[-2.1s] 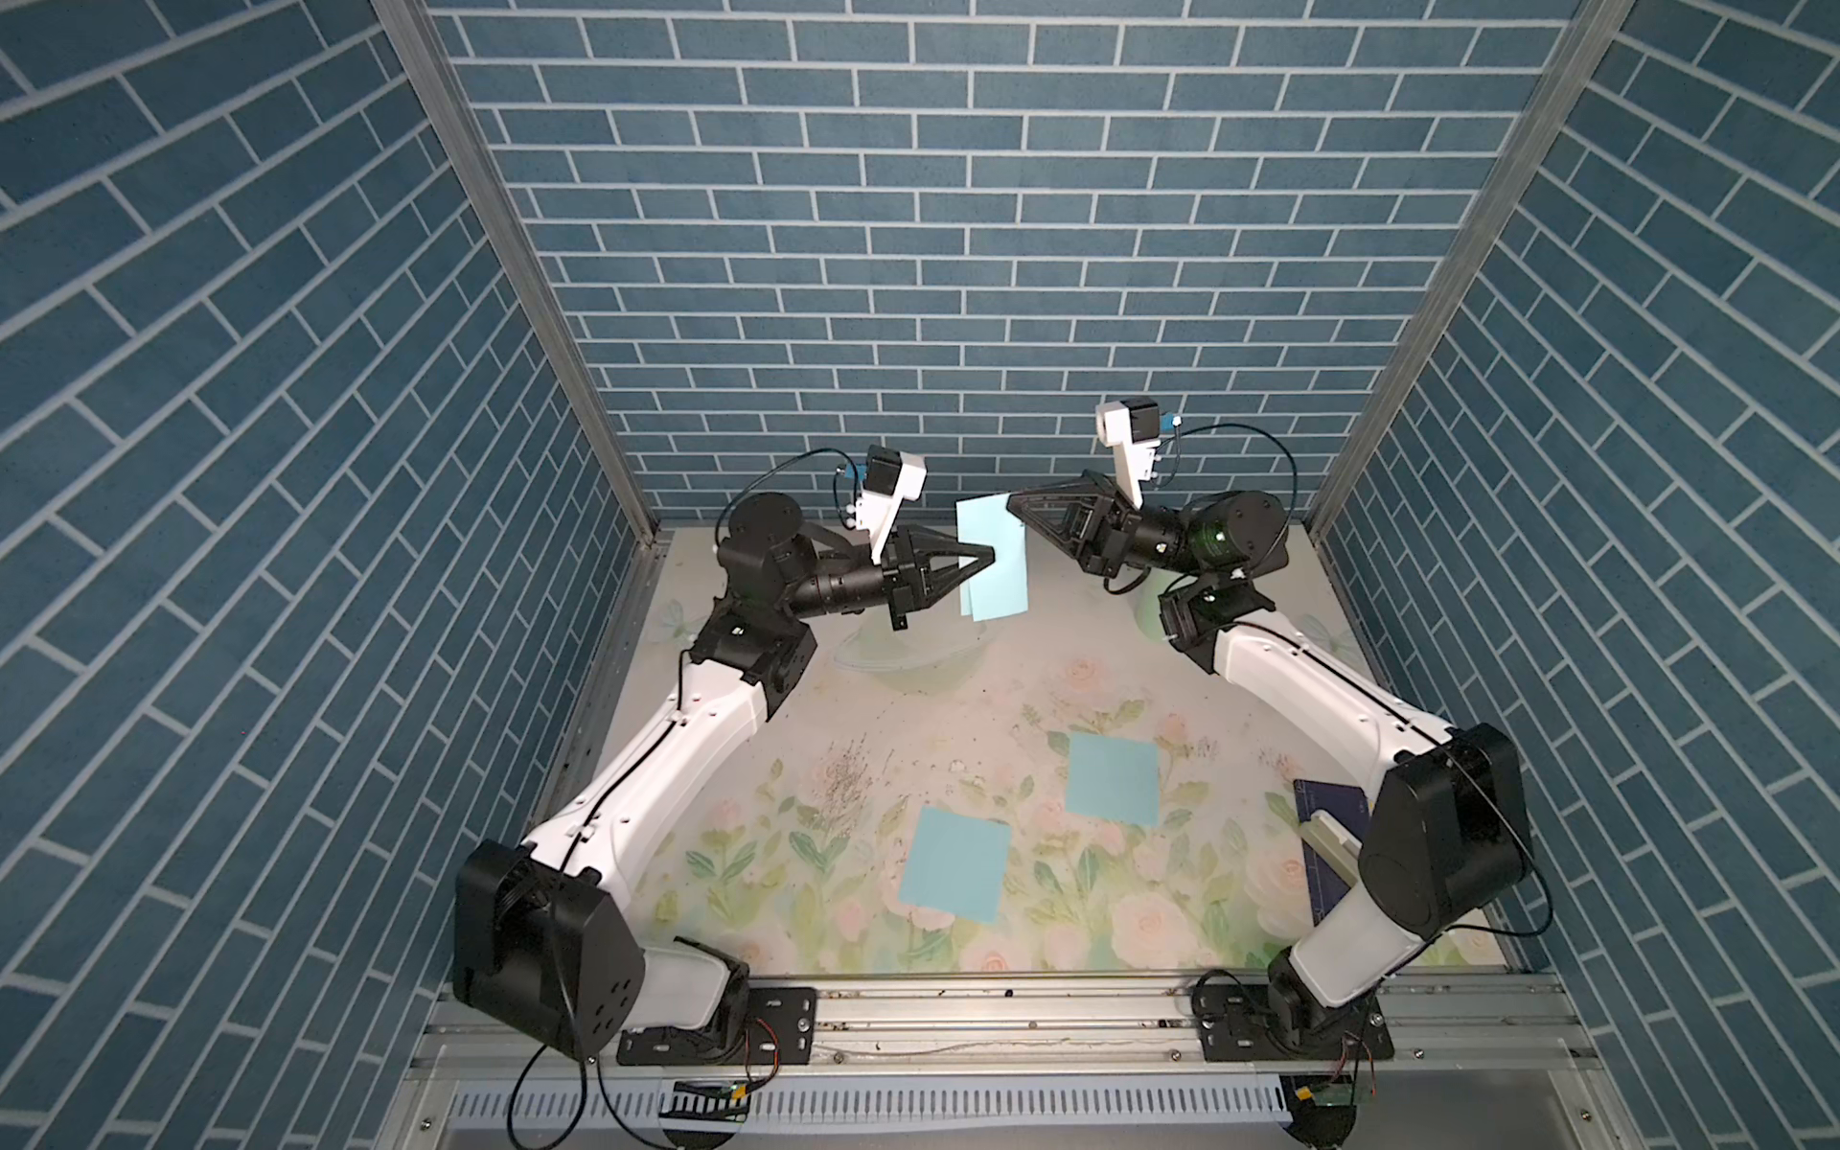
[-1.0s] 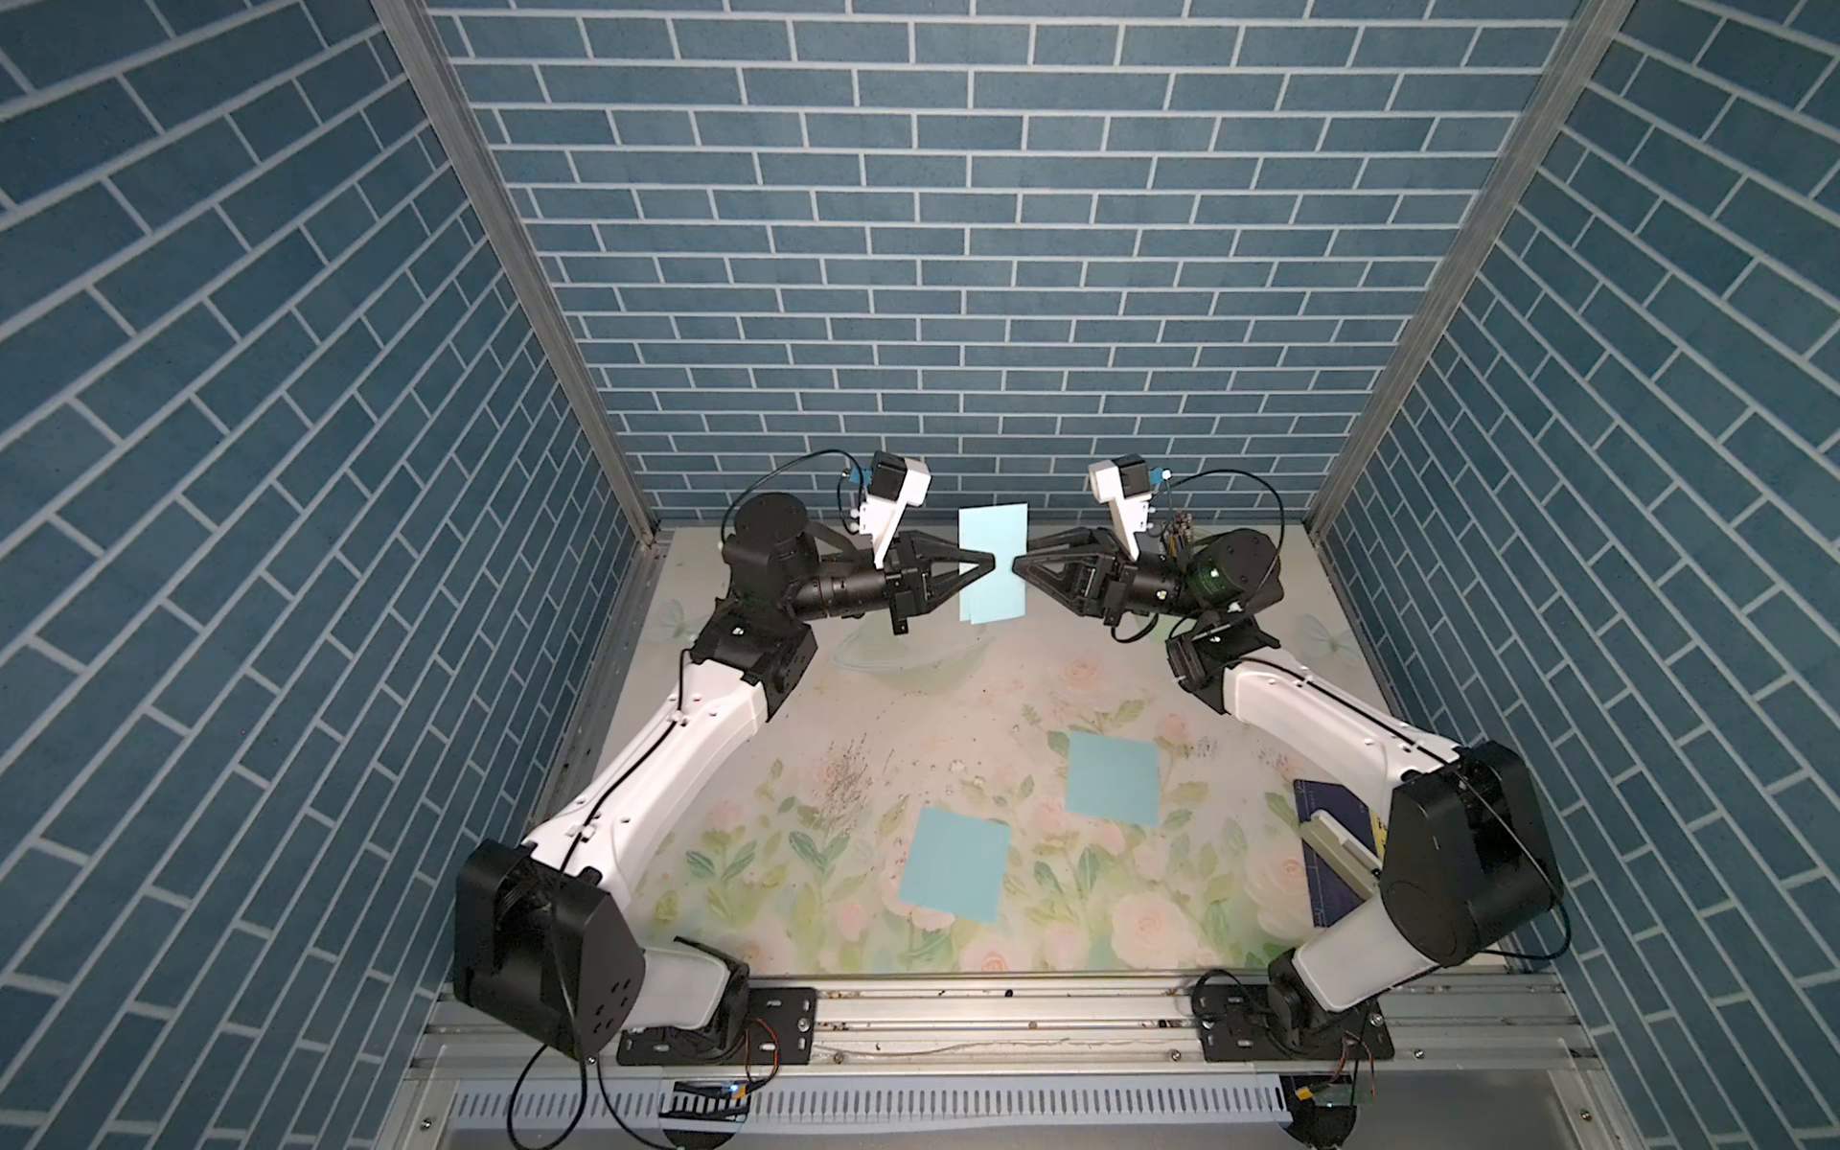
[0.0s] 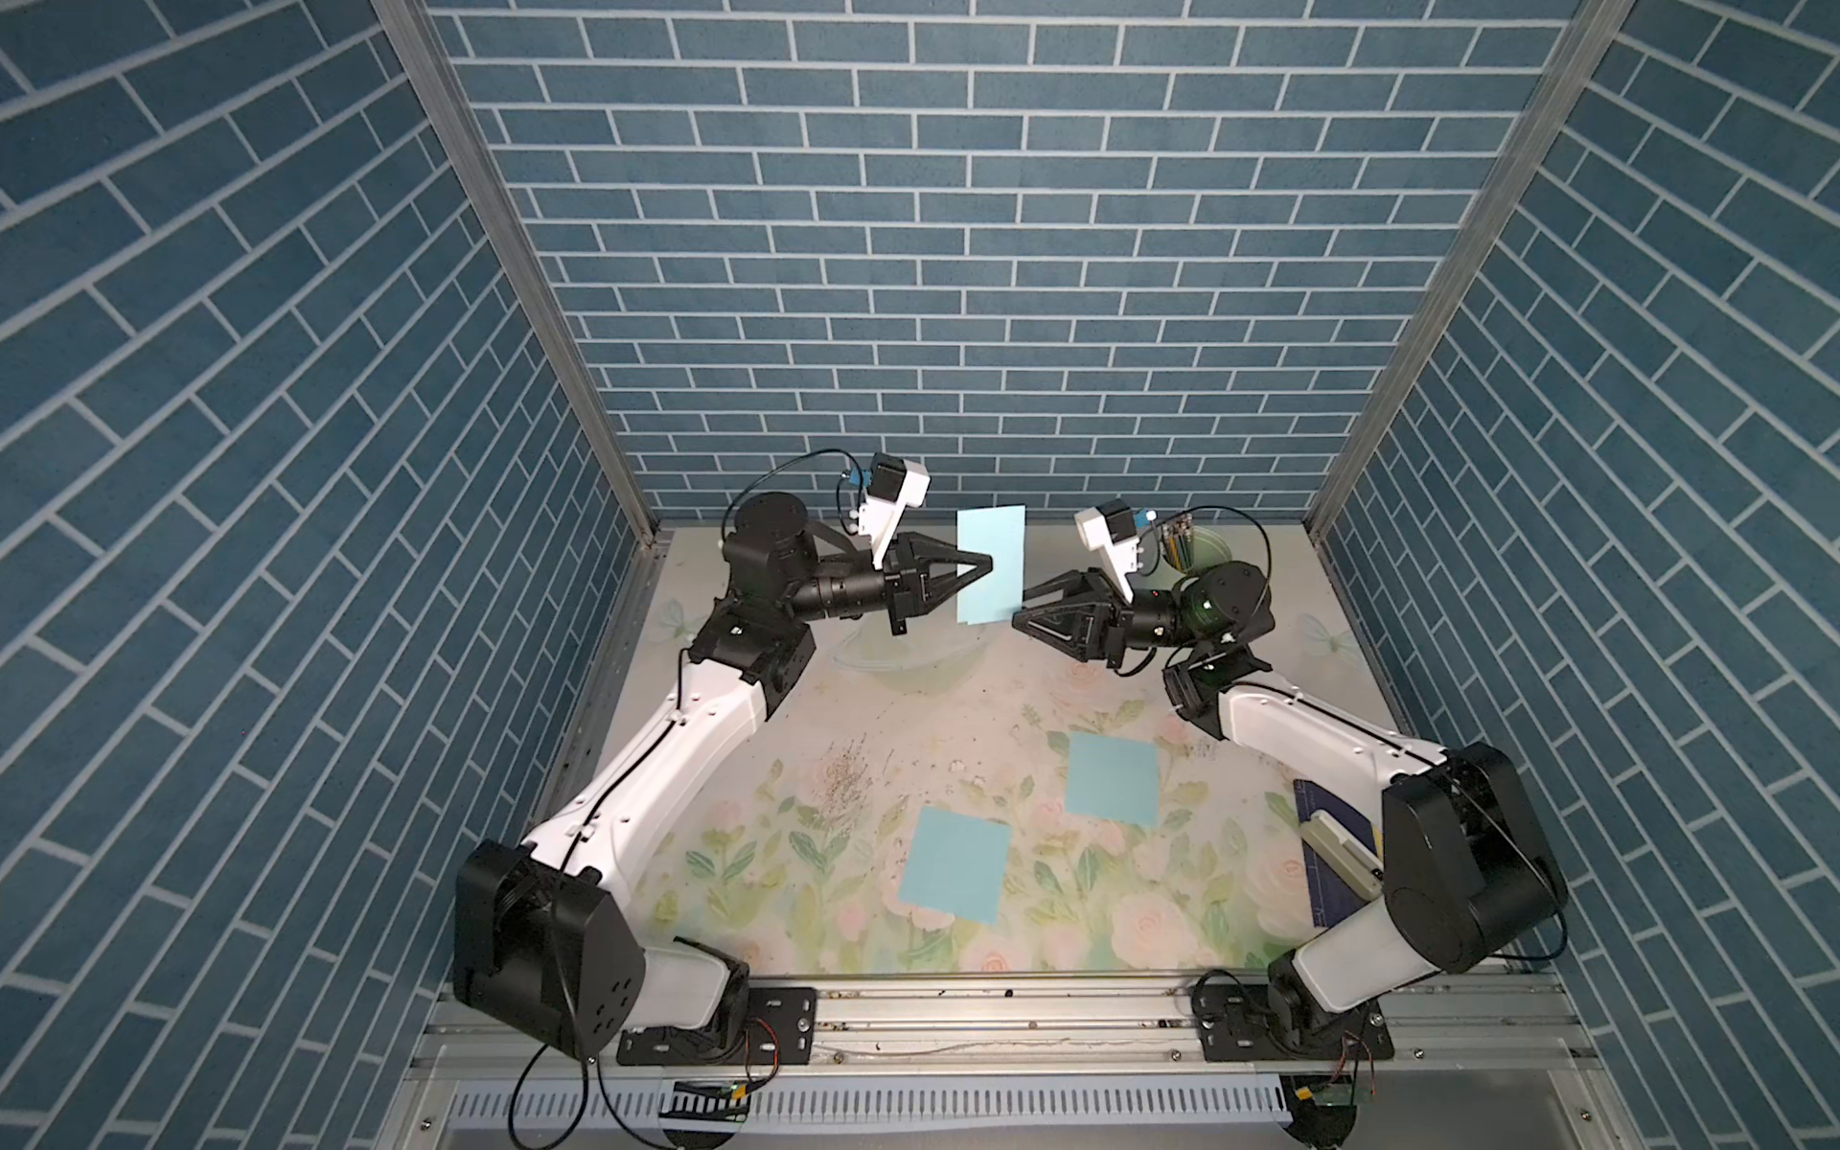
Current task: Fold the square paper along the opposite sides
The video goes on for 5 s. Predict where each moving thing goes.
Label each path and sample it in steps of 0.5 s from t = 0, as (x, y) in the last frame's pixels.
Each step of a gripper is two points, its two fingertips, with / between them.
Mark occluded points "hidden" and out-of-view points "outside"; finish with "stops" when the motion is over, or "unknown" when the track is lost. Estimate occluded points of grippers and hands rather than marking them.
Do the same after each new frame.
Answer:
folded light blue paper: (989, 566) (991, 567) (989, 563) (989, 564) (989, 566) (989, 566) (987, 566) (989, 572) (989, 580) (994, 594) (973, 672)
robot's left gripper: (989, 561)/(989, 562) (989, 563)/(990, 564) (989, 560)/(990, 561) (990, 561)/(990, 561) (990, 562)/(990, 563) (990, 562)/(990, 563) (989, 564)/(990, 565) (989, 567)/(989, 568) (988, 575)/(989, 575) (986, 591)/(987, 592) (975, 636)/(976, 636)
robot's right gripper: (1014, 618)/(1008, 605) (1020, 617)/(1013, 602) (1024, 540)/(1017, 518) (1016, 525)/(1015, 521) (1019, 502)/(1017, 496) (1018, 497)/(1018, 497) (1007, 554)/(1007, 554) (1029, 566)/(1023, 551) (1014, 560)/(1009, 549) (1018, 565)/(1018, 565) (1032, 642)/(1036, 637)

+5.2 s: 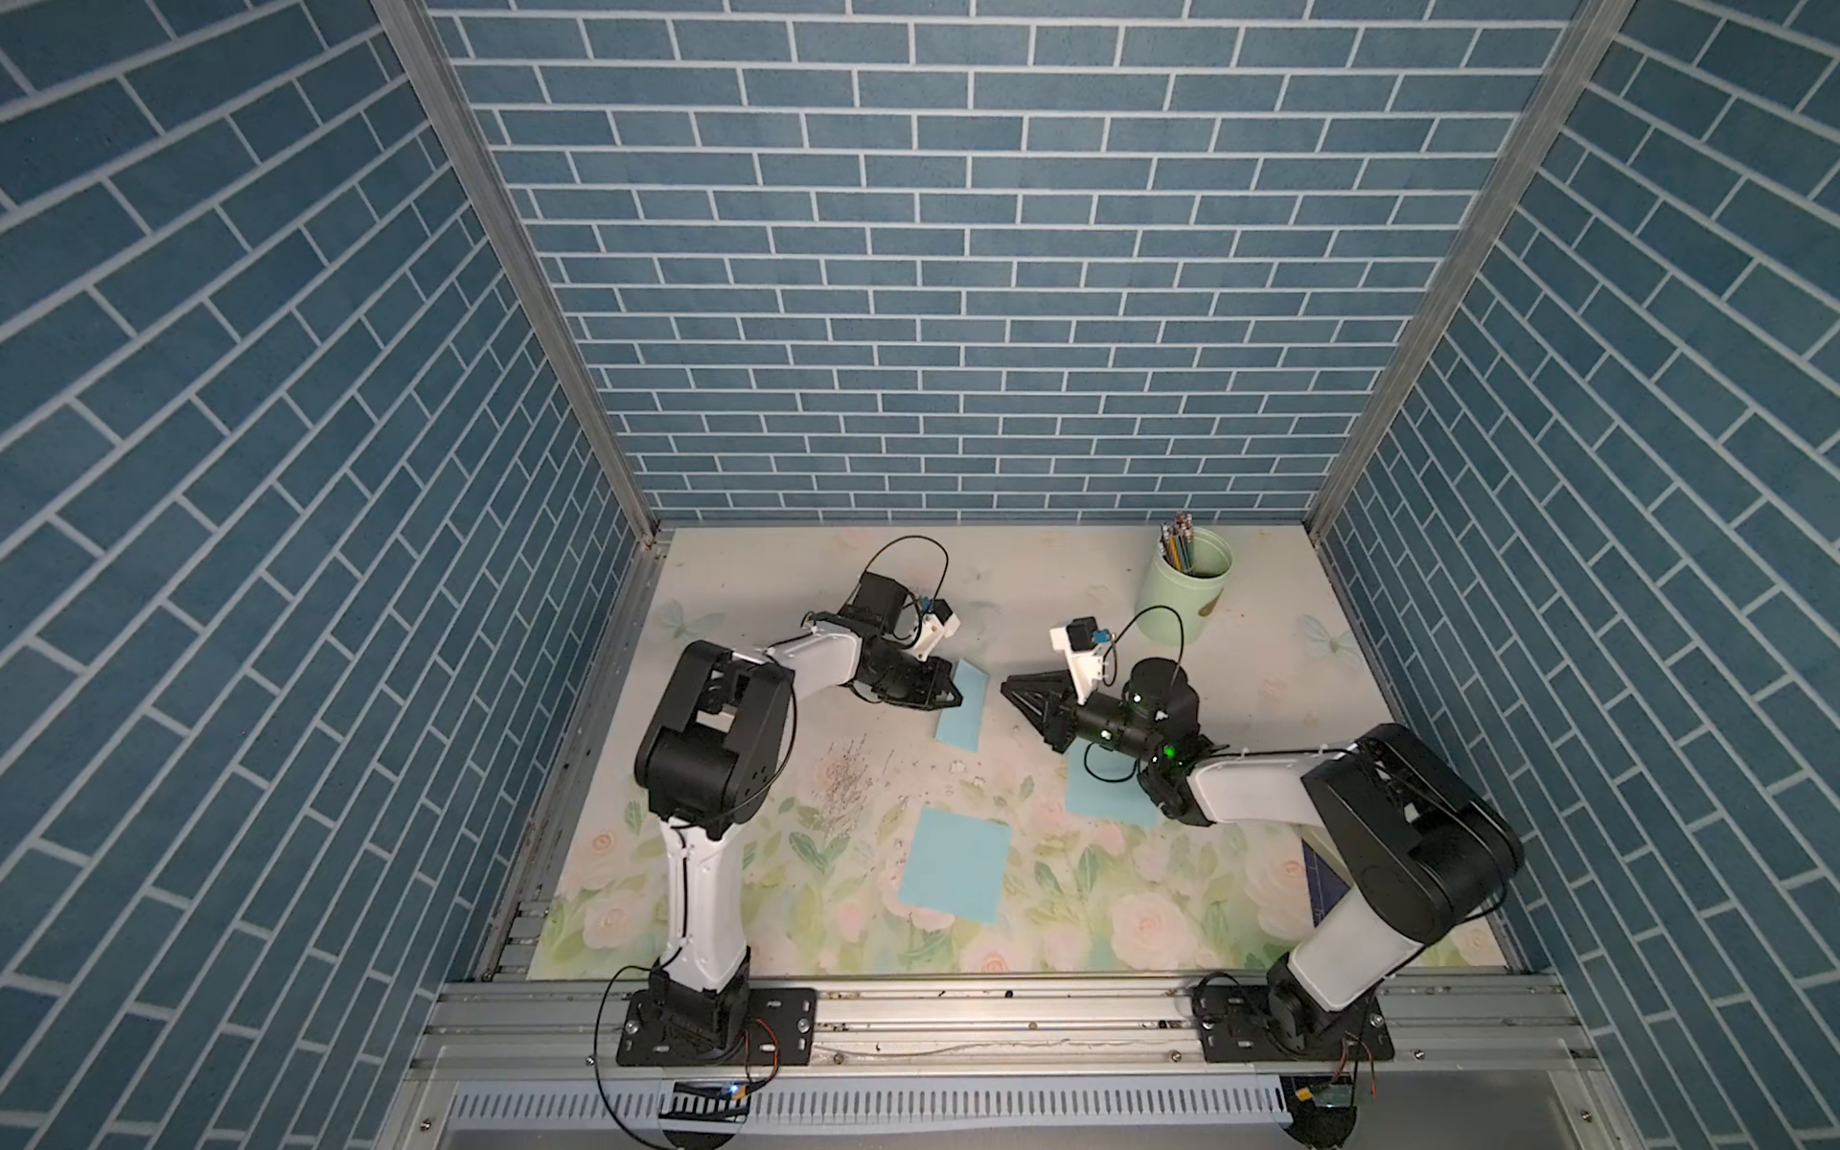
folded light blue paper: (963, 704) (966, 704) (966, 704) (966, 704) (962, 703) (957, 701) (957, 699) (958, 685) (964, 628) stops
robot's left gripper: (960, 699)/(961, 699) (963, 701)/(964, 701) (963, 699)/(964, 700) (962, 699)/(963, 699) (961, 696)/(962, 696) (950, 697)/(951, 697) (949, 695)/(950, 695) (949, 687)/(950, 687) (957, 618)/(958, 618) (944, 609)/(971, 607) (912, 606)/(966, 609)
robot's right gripper: (1004, 684)/(1009, 679) (988, 721)/(988, 721) (970, 719)/(971, 719) (966, 729)/(966, 729) (978, 753)/(978, 752) (973, 663)/(973, 663) (964, 671)/(965, 671) (984, 661)/(984, 661) (1011, 653)/(1011, 653) stops

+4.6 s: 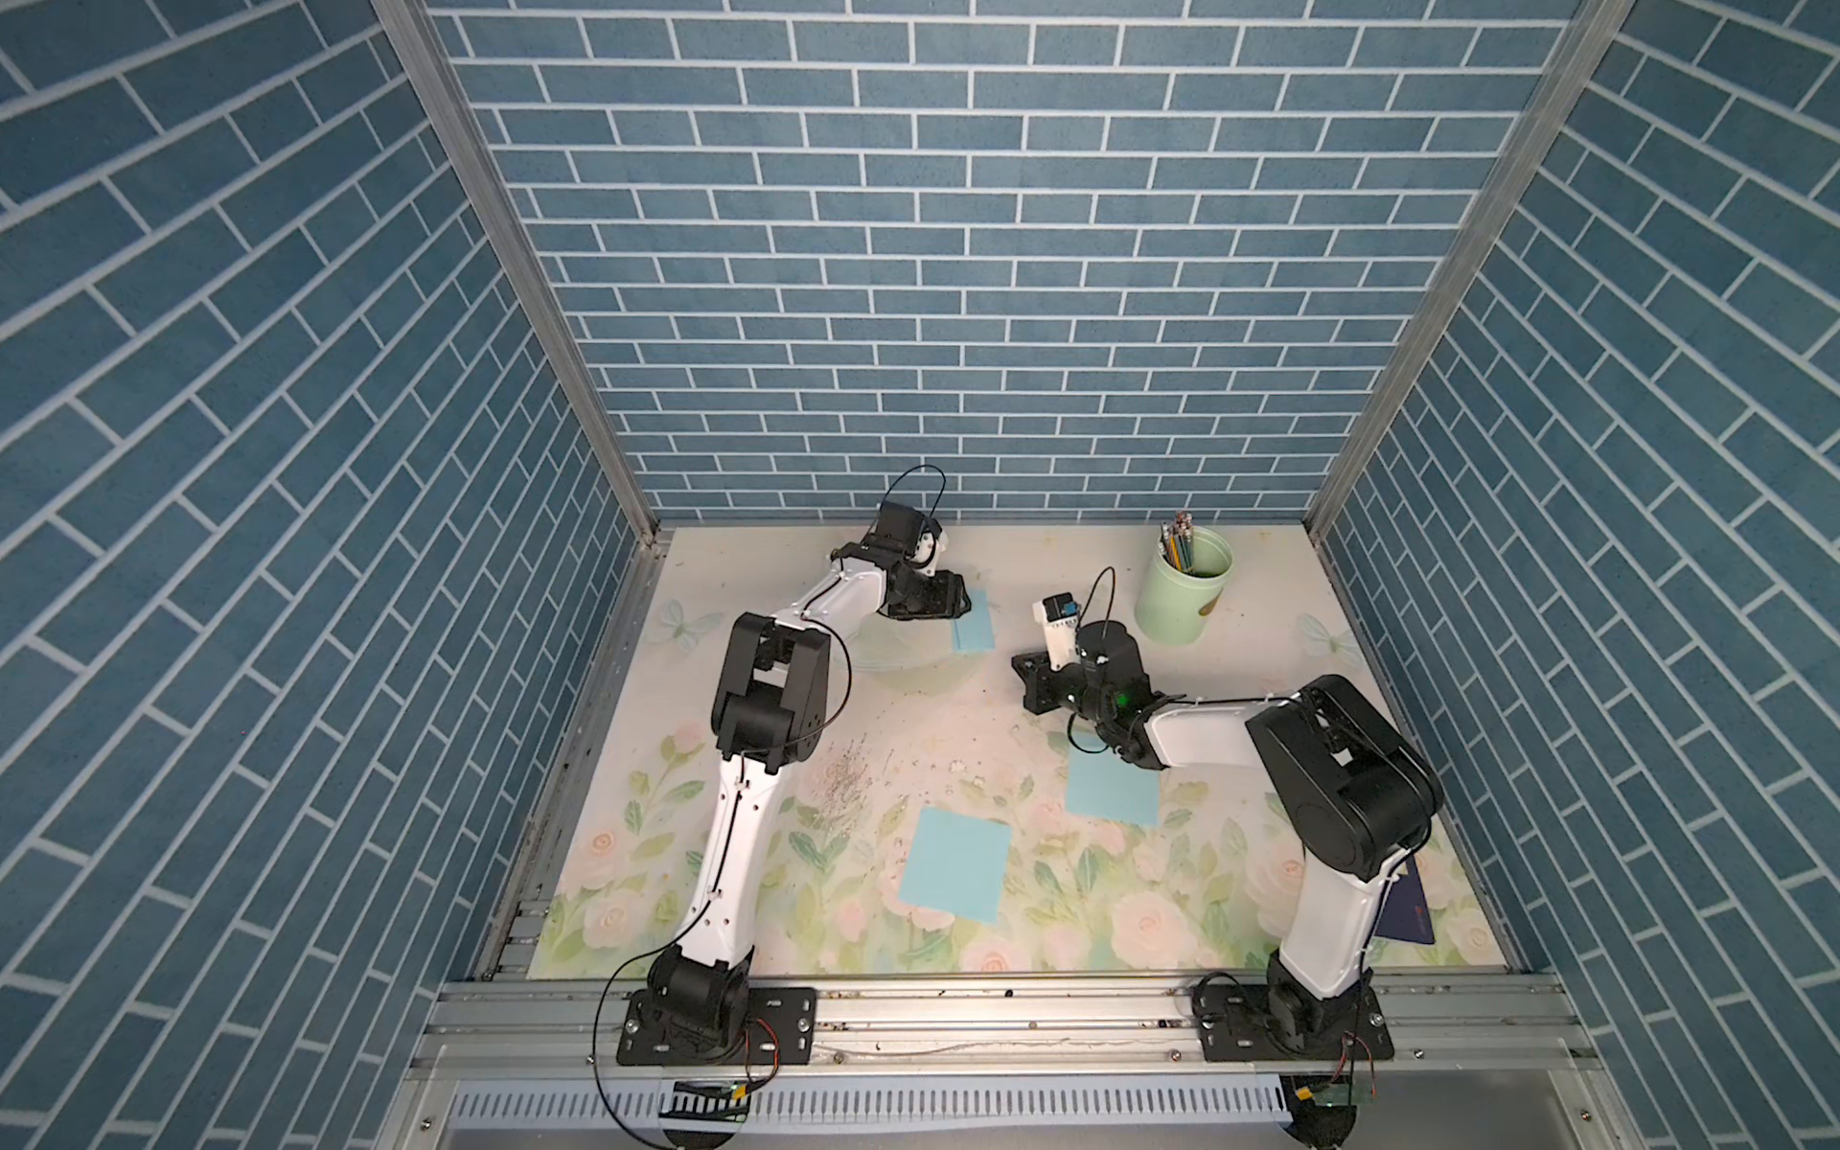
light blue square paper: (1113, 779) (1113, 779) (1113, 779) (1113, 779) (1113, 779) (1113, 779) (1102, 774) (1066, 757) (1041, 741) stops
robot's left gripper: (937, 606)/(970, 605) (906, 609)/(965, 615) (916, 635)/(979, 643) (970, 674)/(1030, 686) (955, 693)/(1012, 699) (954, 696)/(1010, 699) (966, 694)/(1021, 697) (993, 722)/(1036, 722) (1002, 717)/(1032, 719) (1007, 720)/(1019, 720) (988, 711)/(1030, 714)
robot's right gripper: (1013, 660)/(1013, 660) (1015, 686)/(1016, 685) (1028, 779)/(1031, 777) (1112, 787)/(1127, 785) (1057, 753)/(1064, 752) (1052, 709)/(1087, 706) (1104, 802)/(1157, 807) (1057, 776)/(1098, 775) (1026, 771)/(1058, 762) stops

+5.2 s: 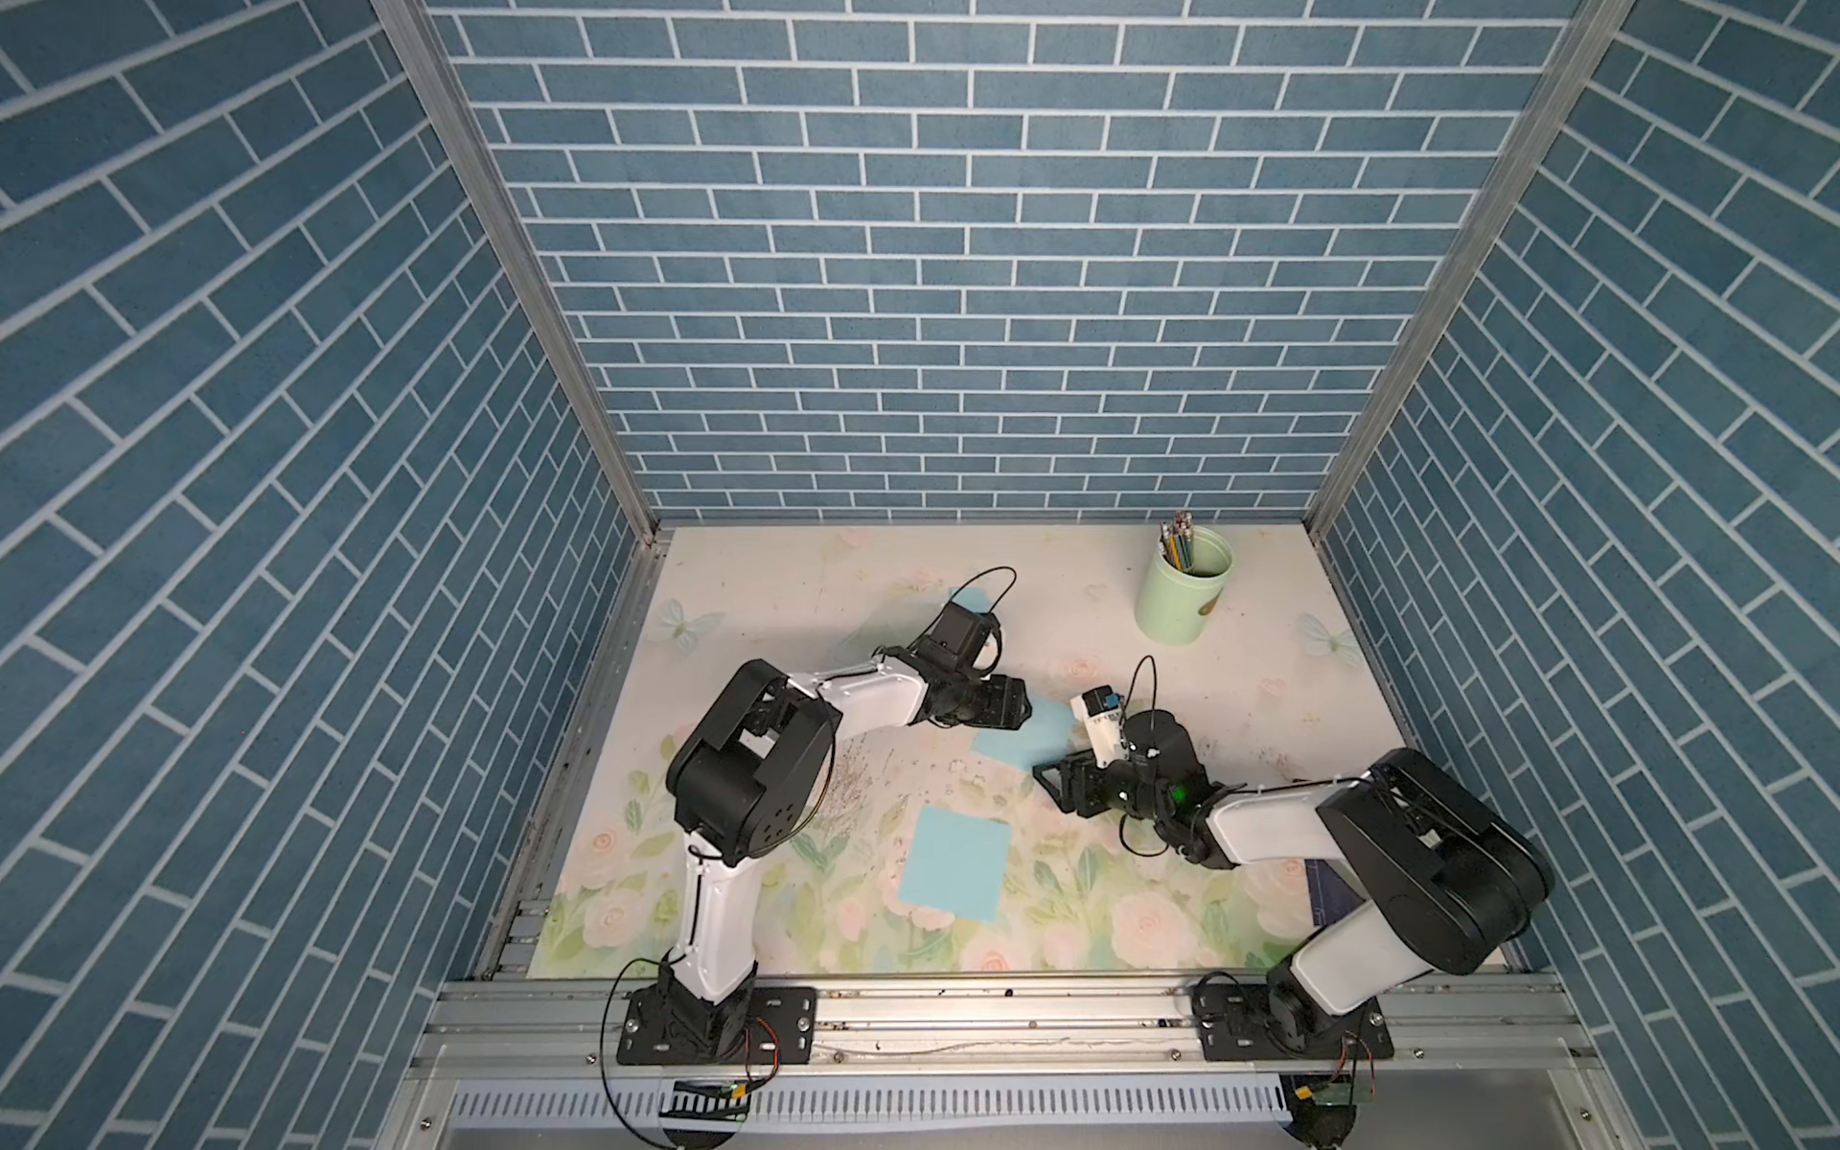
robot's right gripper: (1035, 770)/(1066, 761) (1047, 758)/(1074, 758) (1013, 742)/(1034, 739) (1036, 735)/(1063, 737) (1022, 737)/(1047, 739) (1002, 732)/(1023, 731) (1035, 719)/(1044, 718) (1057, 755)/(1058, 754) (1022, 734)/(1023, 734) (1032, 733)/(1052, 730) (1058, 746)/(1091, 758)

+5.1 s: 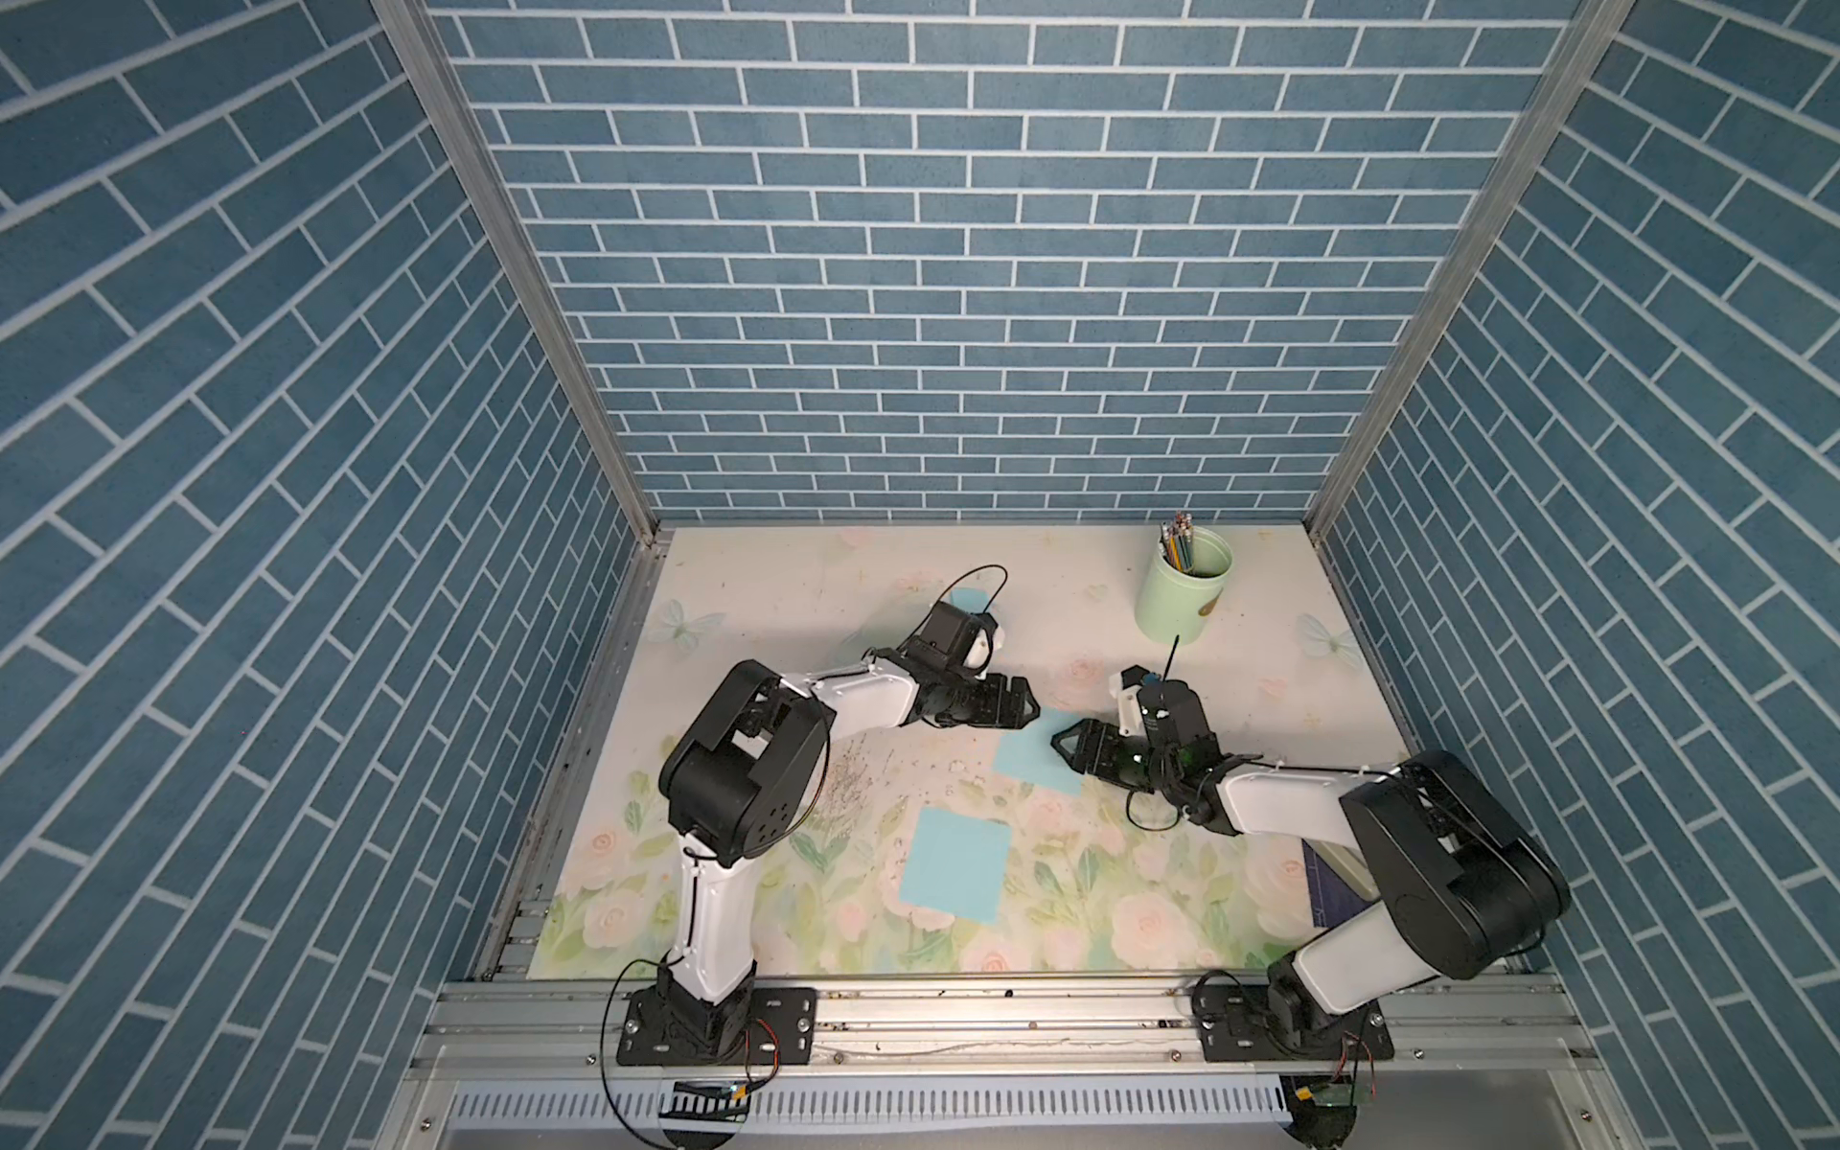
light blue square paper: (1044, 750) (1038, 747) (1032, 743) (1026, 739) (1014, 732) (1005, 733) (1008, 715) (1014, 691) (1019, 666) (1019, 629) (1012, 614)
robot's left gripper: (988, 714)/(1038, 716) (997, 717)/(1035, 715) (987, 719)/(1027, 717) (986, 721)/(1031, 717) (988, 721)/(1026, 718) (998, 724)/(1006, 723) (1011, 663)/(1018, 663) (1022, 652)/(1029, 653) (1021, 648)/(1028, 649) (972, 620)/(1002, 617) (961, 614)/(988, 609)
robot's right gripper: (1053, 742)/(1085, 754) (1024, 728)/(1049, 736) (1067, 731)/(1093, 742) (1039, 739)/(1063, 750) (1019, 734)/(1041, 744) (1014, 734)/(1037, 744) (1067, 658)/(1080, 668) (1051, 646)/(1056, 657) (1038, 649)/(1040, 655) (1038, 630)/(1038, 630) (1034, 597)/(1034, 597)

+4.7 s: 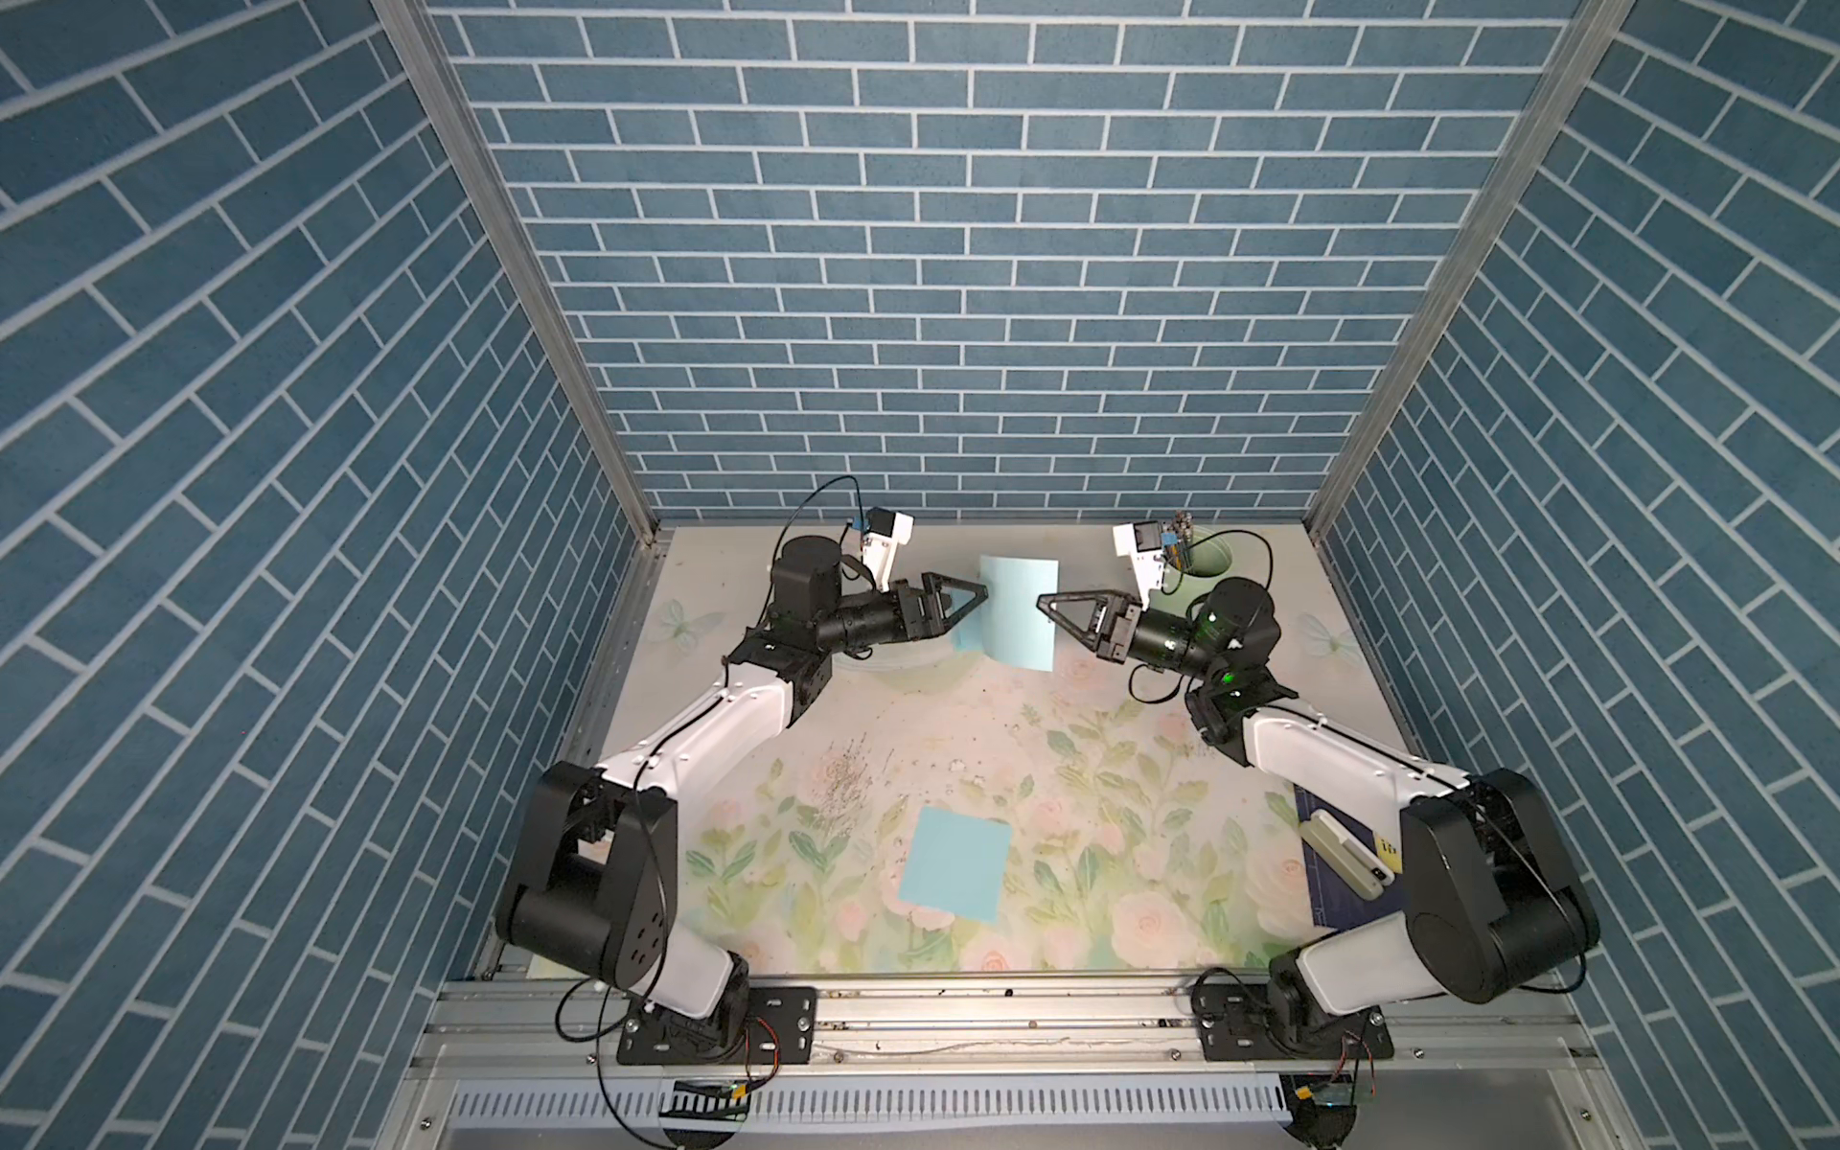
light blue square paper: (1018, 612) (1009, 615) (1000, 618) (999, 604) (1029, 578) (1007, 573) (994, 579) stops
robot's left gripper: (953, 600)/(986, 594) (965, 610)/(978, 609) (967, 616)/(968, 616) (1004, 596)/(1004, 597) (993, 574)/(994, 574) (978, 571)/(979, 571) stops
robot's right gripper: (1038, 601)/(1038, 601) (1033, 597)/(1033, 597) (1038, 602)/(1038, 602) (1041, 603)/(1050, 603) (1024, 571)/(1034, 567) (1040, 585)/(1051, 579) (1030, 584)/(1039, 574) (993, 591)/(999, 580) (982, 600)/(980, 589) stops

